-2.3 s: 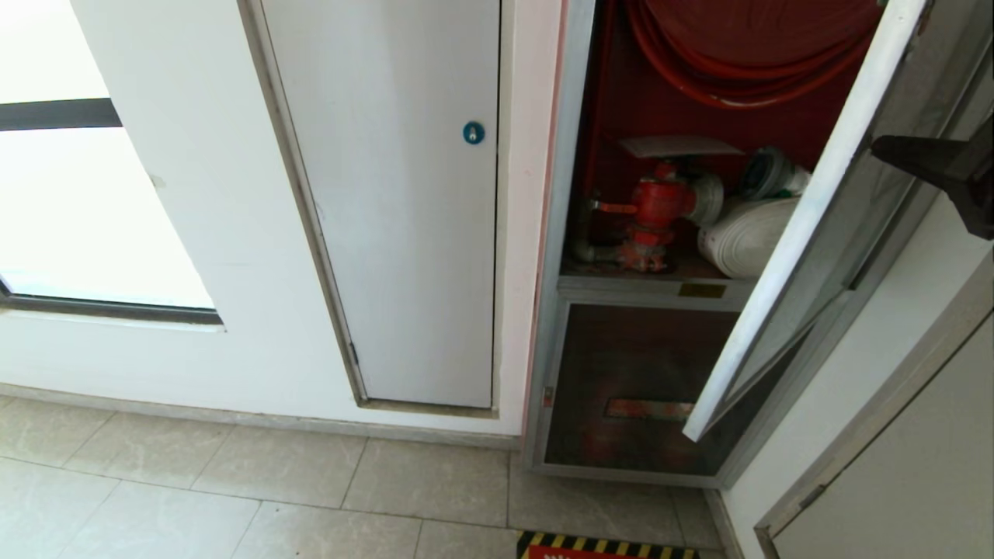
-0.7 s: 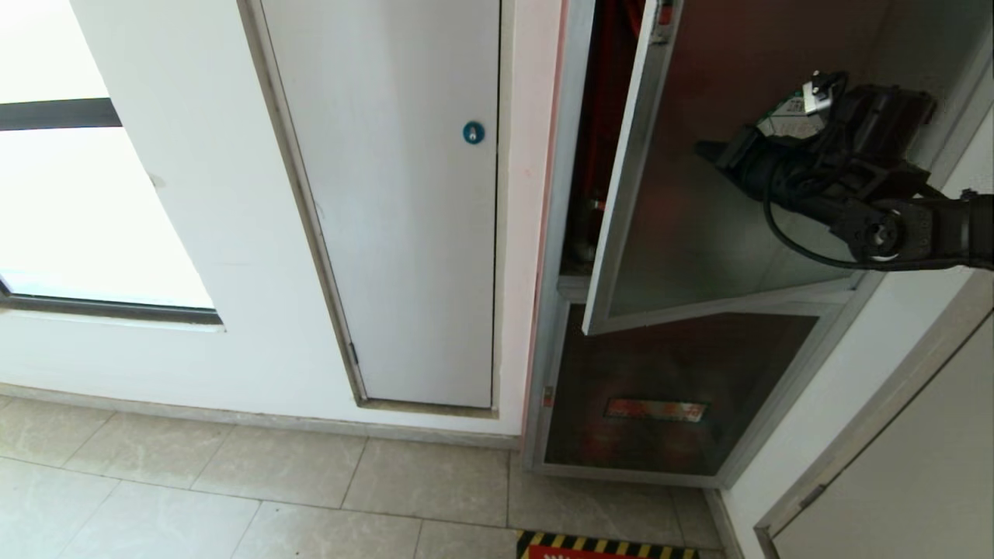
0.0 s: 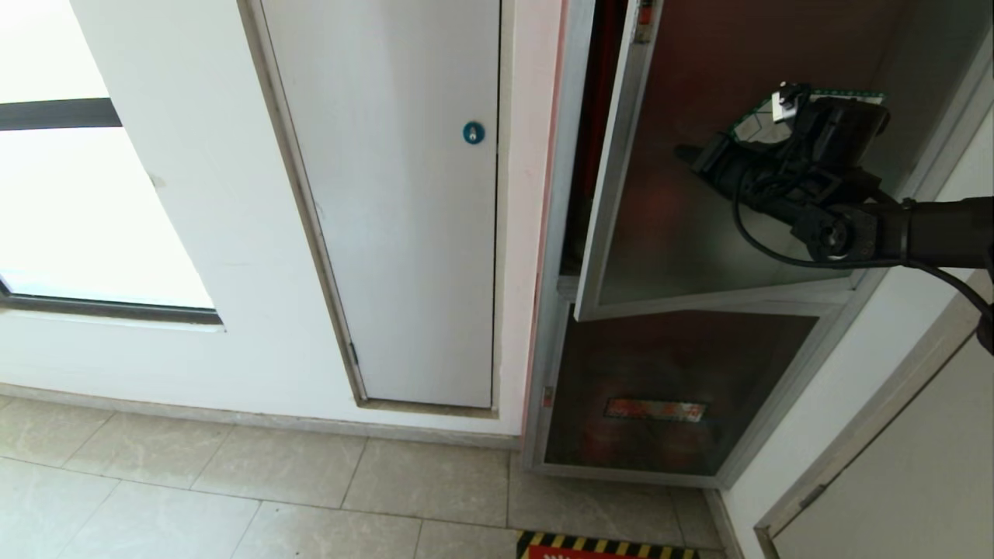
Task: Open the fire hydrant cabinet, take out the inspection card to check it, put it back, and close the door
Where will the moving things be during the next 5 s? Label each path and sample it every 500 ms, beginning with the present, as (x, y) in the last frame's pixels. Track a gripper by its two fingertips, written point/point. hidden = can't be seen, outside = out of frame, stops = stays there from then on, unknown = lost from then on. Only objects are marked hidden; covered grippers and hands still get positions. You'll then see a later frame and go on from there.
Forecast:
black robot gripper: (676, 154)/(679, 148) (683, 162)/(686, 156) (724, 172)/(727, 166) (778, 187)/(781, 181) (839, 215)/(843, 209) (918, 281)/(922, 274) (958, 389)/(963, 381) (970, 509)/(977, 501) (932, 553)/(940, 548) outside outside

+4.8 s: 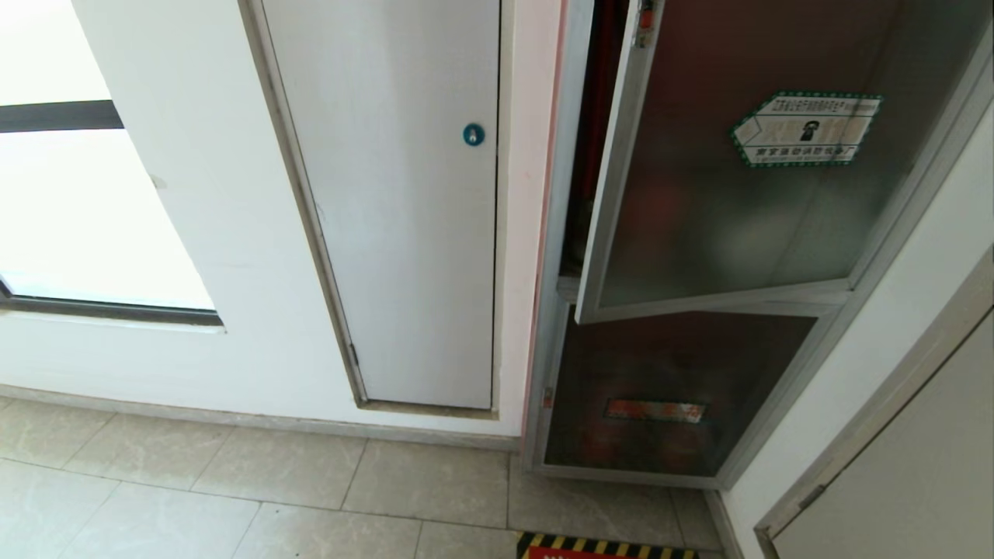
frosted glass cabinet door with sticker: (769, 141) (769, 141) (769, 141) (769, 141) (775, 147) (797, 166) (821, 200) (850, 239) (864, 259) stops

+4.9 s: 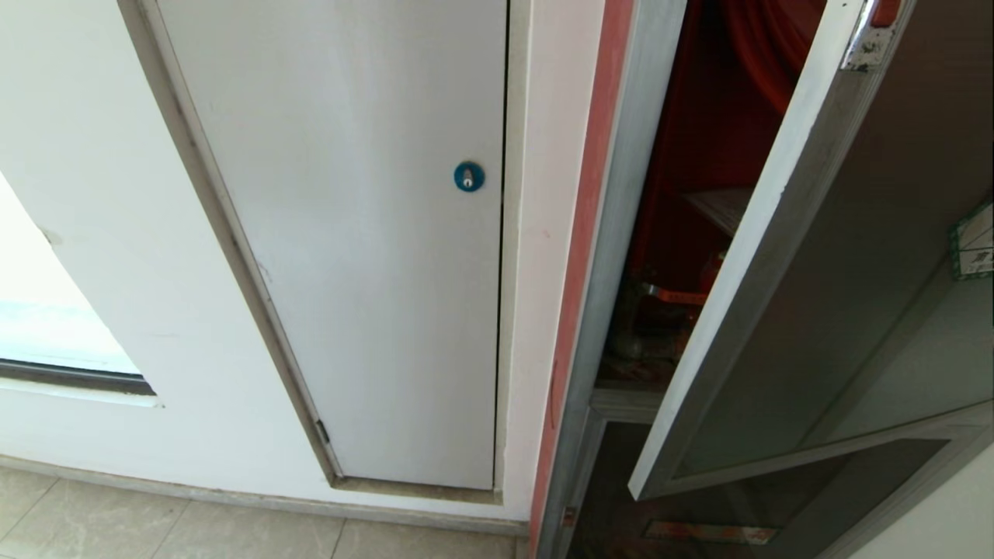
frosted glass cabinet door with sticker: (864, 259) (864, 259) (864, 259) (864, 259) (864, 259) (864, 259) (864, 259) (848, 246) (834, 233) (822, 220) (818, 214)
black robot gripper: outside outside outside outside (982, 452)/(988, 443) (901, 335)/(905, 326) (820, 219)/(823, 210) (763, 172)/(766, 163) (731, 154)/(734, 145) (698, 139)/(701, 131) (673, 131)/(676, 124)

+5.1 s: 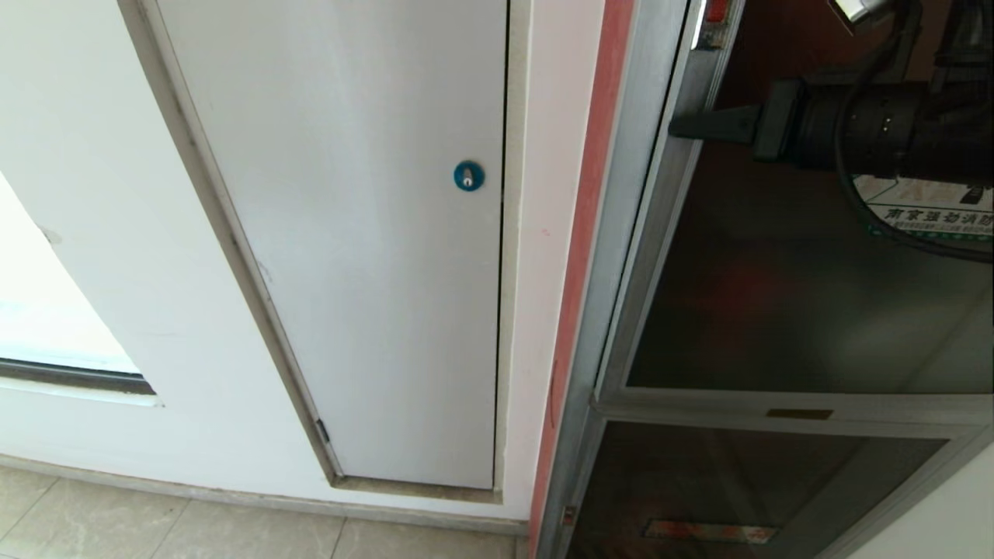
black robot gripper: (669, 130)/(673, 123) (663, 129)/(666, 121) (663, 124)/(666, 116) (673, 125)/(676, 117) (697, 109)/(700, 100) (710, 73)/(713, 65) outside outside outside outside outside

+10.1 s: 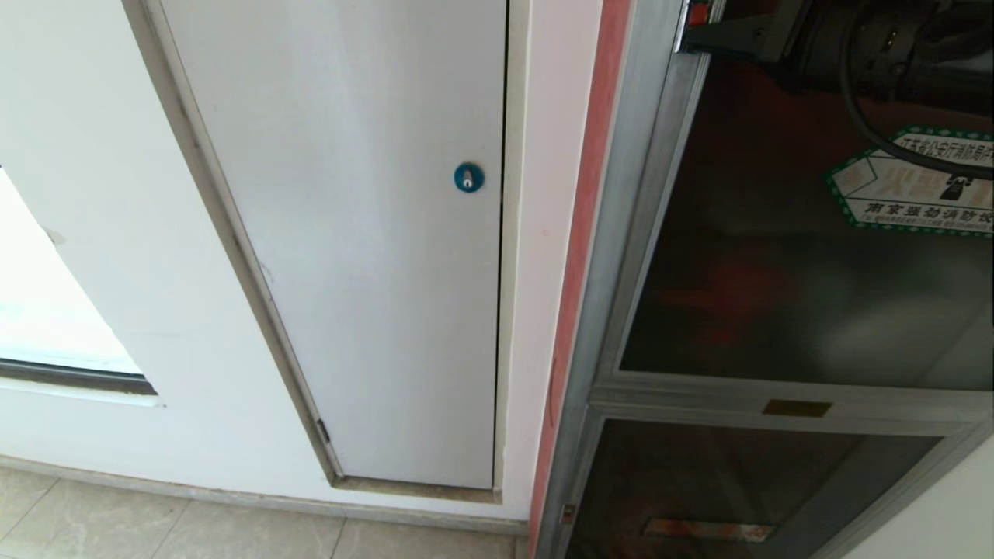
black robot gripper: (683, 40)/(686, 33) (701, 34)/(704, 26) (716, 28)/(719, 20) outside outside outside outside outside outside outside outside

